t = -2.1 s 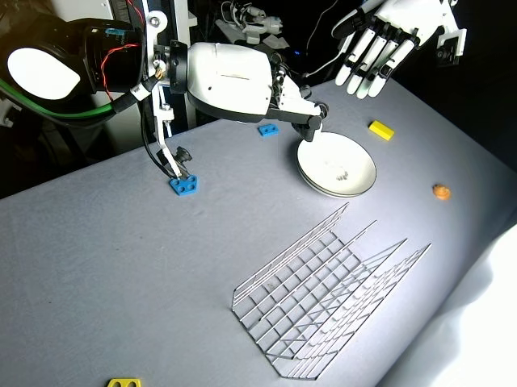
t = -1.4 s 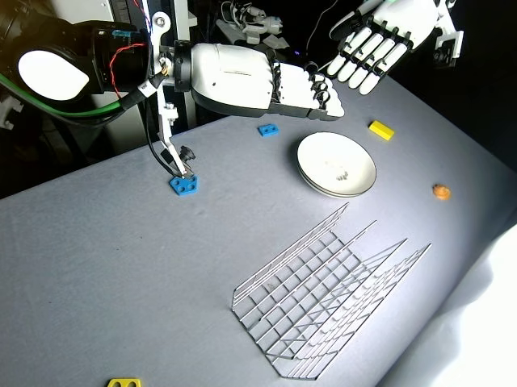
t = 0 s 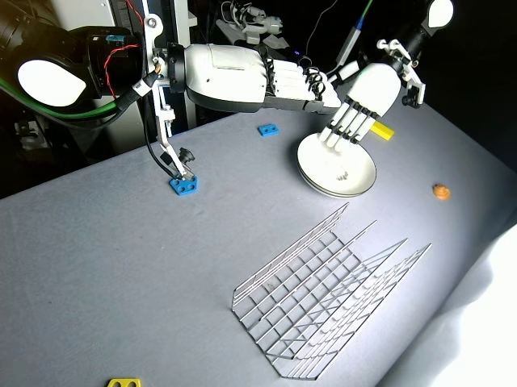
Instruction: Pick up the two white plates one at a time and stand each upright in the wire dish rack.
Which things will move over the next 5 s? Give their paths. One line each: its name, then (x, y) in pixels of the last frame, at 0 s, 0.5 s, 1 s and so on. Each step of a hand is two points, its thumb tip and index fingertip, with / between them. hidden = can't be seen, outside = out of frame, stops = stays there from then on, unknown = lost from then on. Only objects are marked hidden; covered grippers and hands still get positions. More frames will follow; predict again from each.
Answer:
white plate: (337, 164) (337, 164) (337, 164) (337, 164) (334, 165) (327, 167) (320, 170) (321, 170) (326, 170) stops
left robot hand: (252, 97)/(331, 100) (251, 98)/(330, 100) (250, 98)/(329, 99) (250, 98)/(329, 99) (252, 108)/(329, 106) (257, 133)/(329, 123) (262, 158)/(329, 139) (269, 177)/(333, 155) (279, 187)/(339, 165) (288, 188)/(342, 167) (291, 181)/(339, 164)
right robot hand: (328, 82)/(322, 139) (331, 91)/(331, 145) (334, 98)/(339, 150) (333, 99)/(337, 150) (328, 101)/(332, 153) (317, 106)/(322, 158) (307, 111)/(312, 163) (303, 114)/(309, 164) (305, 114)/(312, 163) (308, 112)/(317, 161) (317, 105)/(326, 156)

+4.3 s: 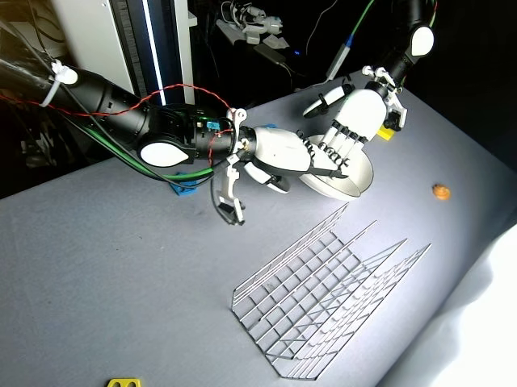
white plate: (327, 170) (327, 169) (328, 168) (328, 167) (332, 154) (338, 154) (346, 163) (354, 172) (352, 190) (351, 209) (350, 227)
left robot hand: (287, 190)/(343, 168) (290, 184)/(340, 165) (293, 177)/(338, 163) (296, 171)/(336, 160) (308, 148)/(352, 142) (317, 139)/(364, 137) (324, 139)/(374, 142) (330, 139)/(385, 146) (328, 157)/(385, 162) (326, 176)/(385, 177) (324, 195)/(385, 193)
right robot hand: (305, 114)/(313, 163) (313, 108)/(322, 158) (322, 101)/(332, 153) (331, 94)/(342, 148) (343, 76)/(358, 136) (349, 72)/(365, 133) (350, 78)/(364, 137) (351, 85)/(364, 141) (348, 90)/(362, 145) (345, 96)/(360, 149) (343, 102)/(359, 153)

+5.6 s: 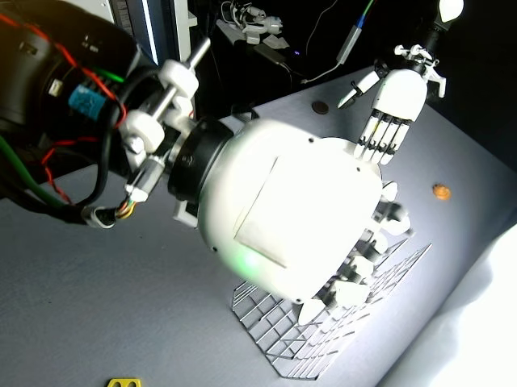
white plate: (344, 252) (343, 260) (344, 272) (340, 279) (335, 284) (330, 290) (326, 297) (326, 298) stops
left robot hand: (321, 230)/(386, 227) (325, 230)/(379, 243) (334, 231)/(381, 260) (335, 236)/(376, 268) (334, 241)/(369, 275) (333, 247)/(361, 281) (330, 252)/(359, 286) (336, 252)/(369, 293) (343, 251)/(380, 301) (347, 242)/(391, 295) (341, 201)/(403, 236)

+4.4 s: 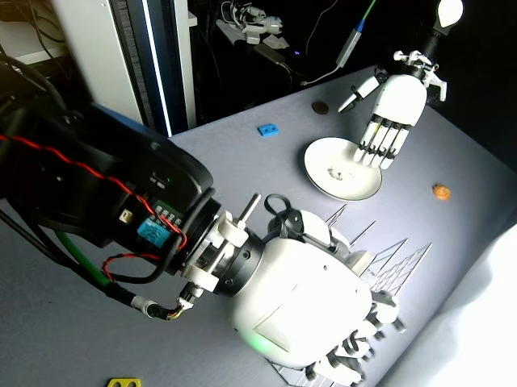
white plate: (343, 168) (345, 168) (348, 167) (355, 163) (357, 164) (357, 164) (357, 164) (357, 164) (358, 164) (357, 168) (345, 159)
left robot hand: (348, 251)/(389, 306) (342, 209)/(400, 248) (336, 168)/(412, 190) (316, 146)/(410, 142) (281, 163)/(368, 147) (304, 173)/(379, 154) (317, 178)/(380, 163) (328, 180)/(380, 169) (332, 179)/(374, 170) (332, 179)/(370, 172) (326, 167)/(364, 162)
right robot hand: (339, 111)/(356, 160) (339, 111)/(355, 160) (339, 110)/(354, 160) (337, 110)/(352, 164) (336, 111)/(352, 164) (336, 113)/(352, 164) (336, 113)/(352, 164) (336, 114)/(352, 164) (337, 113)/(354, 164) (341, 115)/(364, 162) (353, 111)/(378, 162)

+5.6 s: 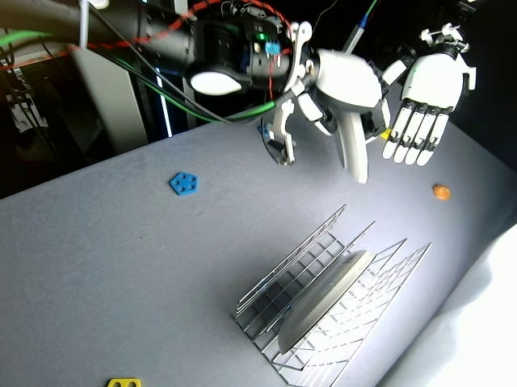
white plate: (351, 137) (353, 144) (356, 152) (351, 175) (345, 198) (340, 218) (332, 236) (326, 244) (324, 247) stops
left robot hand: (330, 135)/(374, 132) (335, 130)/(379, 132) (339, 125)/(385, 131) (333, 147)/(380, 152) (327, 169)/(376, 172) (322, 189)/(371, 191) (315, 210)/(367, 210) (310, 218)/(359, 218) (310, 222)/(358, 222) (309, 226)/(357, 226) (309, 226)/(356, 226)
right robot hand: (368, 98)/(385, 157) (369, 97)/(386, 156) (370, 96)/(387, 154) (369, 96)/(390, 155) (369, 96)/(393, 155) (366, 98)/(392, 156) (362, 103)/(389, 156) stops

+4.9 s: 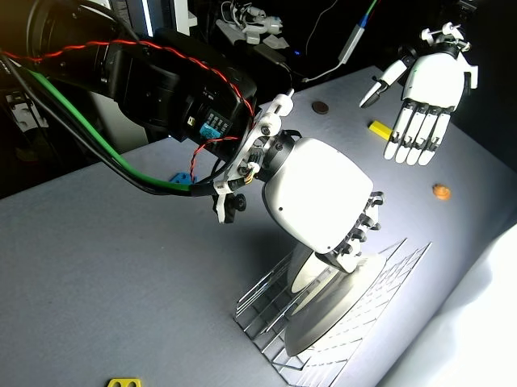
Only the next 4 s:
left robot hand: (309, 227)/(356, 227) (309, 224)/(356, 223) (309, 222)/(368, 223) (312, 215)/(383, 220) (315, 208)/(397, 216) (313, 202)/(406, 213) (295, 198)/(390, 213) (277, 194)/(374, 213) (267, 191)/(365, 214)
right robot hand: (360, 106)/(387, 158) (360, 106)/(387, 158) (360, 106)/(387, 158) (360, 106)/(386, 158) (360, 106)/(385, 158) (357, 105)/(381, 156) (347, 96)/(365, 148) (337, 88)/(348, 140) (330, 83)/(338, 135)

